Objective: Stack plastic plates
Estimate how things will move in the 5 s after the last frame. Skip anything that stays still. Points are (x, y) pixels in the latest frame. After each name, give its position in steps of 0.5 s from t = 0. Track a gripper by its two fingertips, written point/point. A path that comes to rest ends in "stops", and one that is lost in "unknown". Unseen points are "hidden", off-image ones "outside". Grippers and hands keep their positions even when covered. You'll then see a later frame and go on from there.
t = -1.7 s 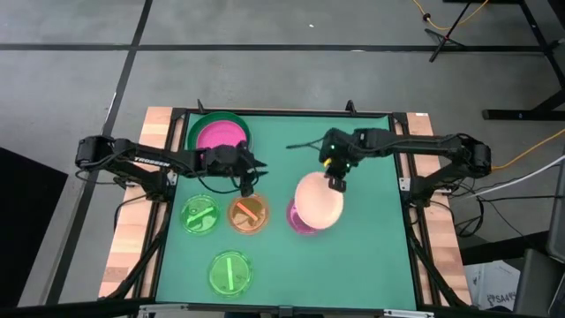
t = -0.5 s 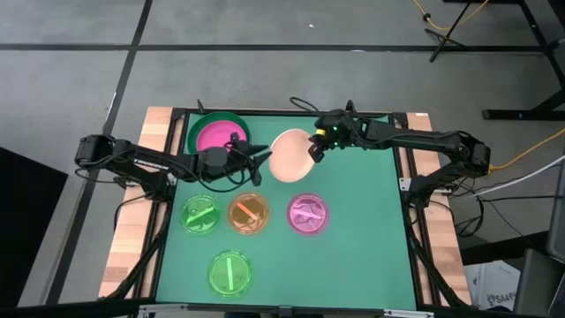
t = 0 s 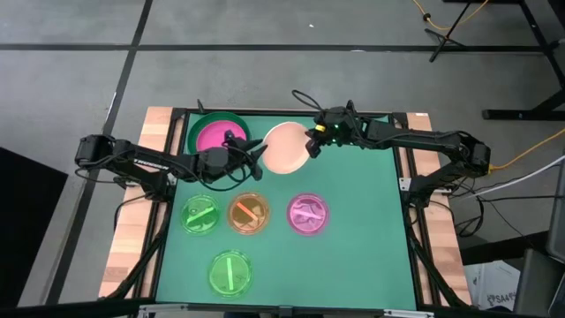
pale peach plate: (285, 148) (283, 143) (280, 143) (280, 145) (279, 145) (278, 143) (275, 140) (263, 132) (247, 126) (232, 128) (224, 130)
robot's left gripper: (263, 140)/(267, 144) (259, 132)/(263, 136) (259, 131)/(260, 132) (259, 131)/(259, 132) (258, 131)/(259, 132) (256, 128)/(256, 128) (254, 124)/(254, 124) (241, 115)/(242, 115) (224, 109)/(224, 110) (209, 116)/(209, 116) (200, 119)/(201, 120)
robot's right gripper: (307, 132)/(307, 132) (305, 131)/(305, 131) (304, 132)/(304, 132) (301, 135)/(303, 133) (301, 136)/(304, 132) (306, 136)/(309, 132) (316, 136)/(320, 132) stops

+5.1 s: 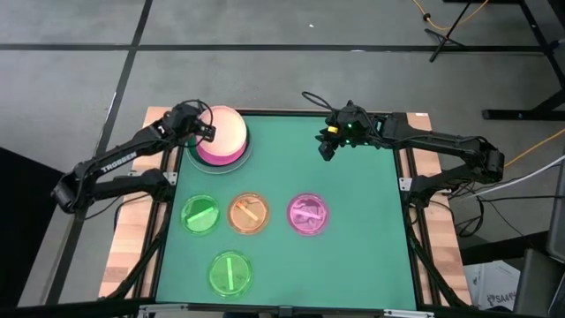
robot's left gripper: (200, 120)/(200, 120) (203, 126)/(203, 126) (203, 129)/(203, 130) (201, 129)/(204, 130) (200, 129)/(205, 131) (205, 127)/(210, 129) (232, 131)/(236, 134) (245, 151)/(248, 155) (249, 163)/(252, 168) stops
robot's right gripper: (317, 137)/(320, 132) (317, 137)/(320, 132) (317, 137)/(320, 132) (317, 137)/(320, 132) (317, 137)/(320, 132) (317, 137)/(320, 133) (315, 140)/(319, 135) (306, 166)/(308, 161) (307, 187)/(309, 182) (311, 194)/(312, 188) (311, 194)/(312, 189)

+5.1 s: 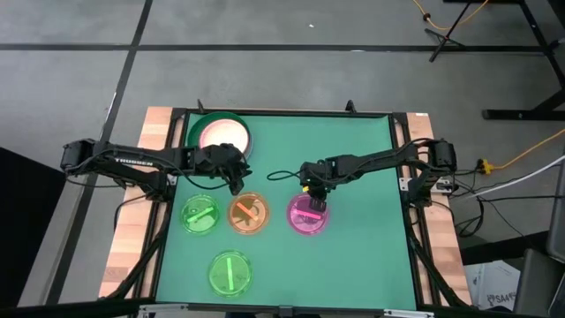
translucent purple plate: (307, 214) (307, 214) (308, 214) (309, 213) (307, 211) (298, 207) (288, 199) (286, 197) stops
robot's left gripper: (250, 167)/(252, 171) (250, 167)/(252, 171) (250, 167)/(252, 171) (250, 167)/(252, 171) (250, 167)/(252, 171) (250, 167)/(252, 171) (263, 168)/(265, 172) (272, 172)/(274, 177) (273, 176)/(275, 180) stops
robot's right gripper: (311, 194)/(312, 189) (314, 197)/(315, 192) (315, 198)/(316, 192) (315, 196)/(315, 194) (313, 195)/(313, 195) (304, 189)/(304, 189) (295, 178)/(295, 178) (293, 178)/(293, 177) stops

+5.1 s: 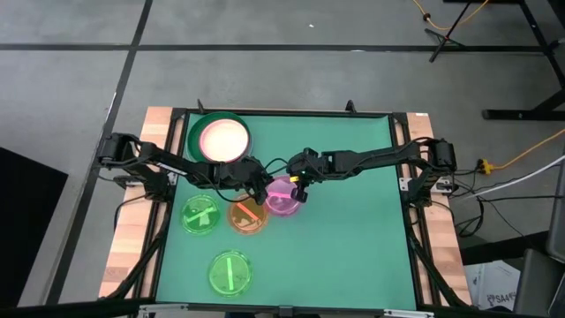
translucent purple plate: (282, 195) (282, 196) (282, 197) (282, 196) (280, 181) (261, 149) (241, 133) (226, 137) stops
robot's left gripper: (274, 178)/(274, 180) (274, 179)/(274, 179) (274, 179)/(274, 179) (274, 176)/(274, 177) (271, 161)/(271, 161) (248, 131)/(248, 131) (225, 117)/(225, 117) (208, 123)/(208, 123) (208, 126)/(208, 126) (209, 131)/(209, 131) (209, 131)/(209, 131)
robot's right gripper: (291, 177)/(291, 177) (291, 177)/(291, 177) (290, 178)/(291, 175) (289, 177)/(290, 172) (297, 168)/(299, 164) stops

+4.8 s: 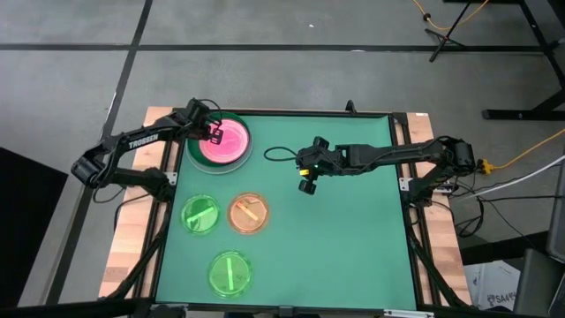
robot's left gripper: (209, 131)/(209, 131) (209, 131)/(209, 131) (208, 131)/(210, 132) (207, 131)/(211, 132) (215, 134)/(219, 136) (226, 137)/(229, 139) (246, 156)/(248, 159) (252, 181)/(253, 186) (246, 189)/(247, 193) (240, 190)/(242, 194) (238, 195)/(240, 199)

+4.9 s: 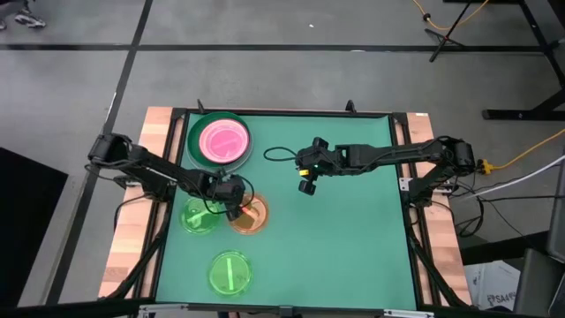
translucent orange plate: (248, 213) (247, 211) (246, 212) (246, 213) (246, 218) (249, 219) (253, 215) (256, 200) (258, 176) (248, 148) (233, 140)
robot's left gripper: (238, 194)/(240, 198) (238, 196)/(240, 200) (239, 198)/(240, 202) (239, 200)/(240, 201) (240, 202)/(240, 202) (241, 202)/(241, 202) (244, 199)/(244, 199) (246, 185)/(246, 185) (242, 160)/(242, 160) (232, 138)/(232, 138) (215, 128)/(215, 128)

